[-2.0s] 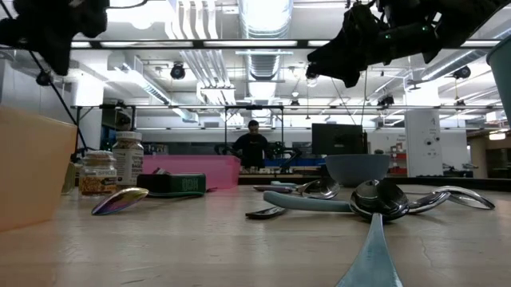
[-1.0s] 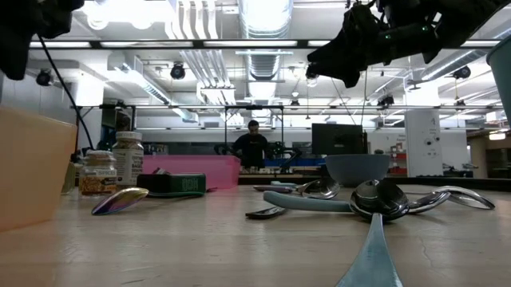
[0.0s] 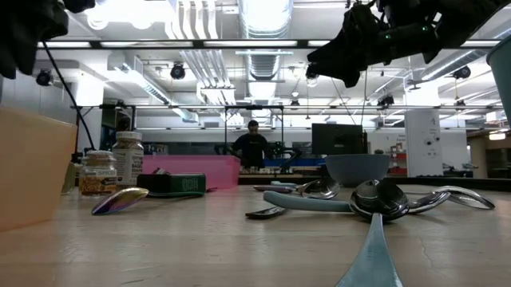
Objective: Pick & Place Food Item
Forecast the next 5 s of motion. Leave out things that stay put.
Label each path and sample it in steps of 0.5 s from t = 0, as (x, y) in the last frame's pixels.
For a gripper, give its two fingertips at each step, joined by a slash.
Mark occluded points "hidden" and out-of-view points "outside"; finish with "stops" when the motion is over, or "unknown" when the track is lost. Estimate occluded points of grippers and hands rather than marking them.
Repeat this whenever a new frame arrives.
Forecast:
robot's left gripper: (10, 79)/(26, 75) outside/(20, 70) outside outside outside outside outside outside outside outside outside

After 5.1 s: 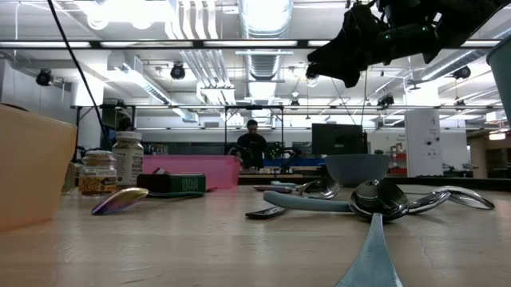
robot's left gripper: outside outside outside outside outside outside outside (45, 104)/(89, 96) (88, 134)/(113, 133) (98, 152)/(119, 154) (90, 175)/(109, 180)

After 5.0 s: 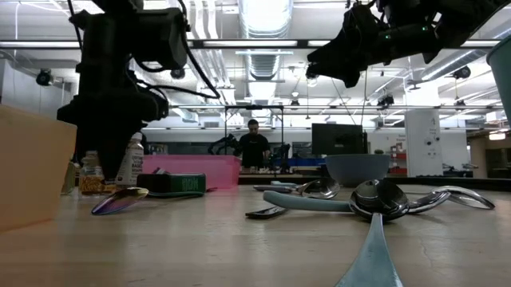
short spice jar with orange label: (98, 174) (95, 173) (92, 173) (92, 149) (96, 102) hidden hidden hidden hidden hidden hidden
robot's left gripper: (90, 175)/(109, 180) (93, 182)/(106, 185) (93, 182)/(102, 184) (94, 162)/(104, 162) (80, 103)/(98, 96) outside outside outside outside outside outside

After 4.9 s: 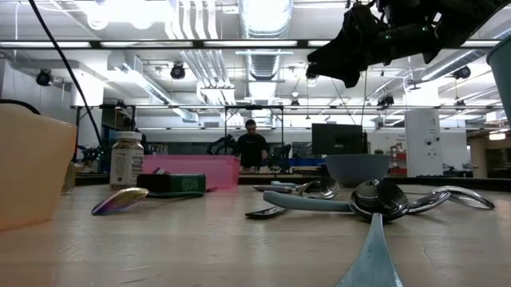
robot's left gripper: outside outside outside outside outside (41, 63)/(83, 67) (133, 97)/(164, 99) (179, 139)/(206, 143) (196, 167)/(223, 175) (193, 173)/(220, 184) (190, 181)/(211, 190)

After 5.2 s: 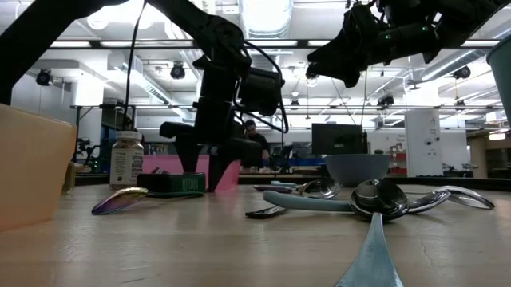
basil jar with white label: (127, 161) (127, 161) (121, 161) (112, 161) (103, 161) stops
orange snack packet: (179, 181) (172, 181) (167, 181) (157, 181) (148, 180) stops
robot's left gripper: (190, 182)/(209, 190) (192, 184)/(201, 188) (191, 185)/(191, 185) (178, 185)/(178, 185) (156, 185)/(156, 185) (155, 183)/(155, 183) (160, 186)/(161, 187) (152, 165)/(164, 172) (156, 152)/(175, 147) (139, 167)/(157, 160) (132, 189)/(150, 181)

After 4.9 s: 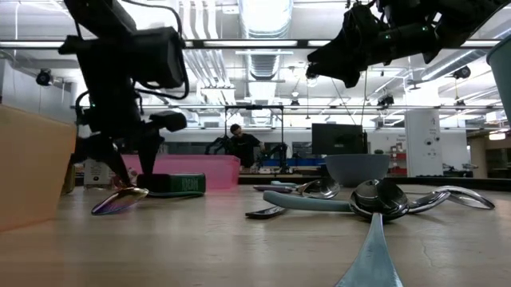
orange snack packet: (146, 180) (146, 180) (147, 180) (147, 180) (148, 179) (156, 169) (167, 156) (178, 131) (180, 95) (159, 62) (113, 34)
robot's left gripper: (131, 188)/(149, 181) (140, 194)/(156, 186) (144, 194)/(159, 186) (150, 191)/(152, 190) (155, 185)/(155, 185) (161, 174)/(161, 174) (176, 151)/(176, 151) (186, 121)/(186, 121) (176, 77)/(176, 77) (145, 38)/(145, 38) outside

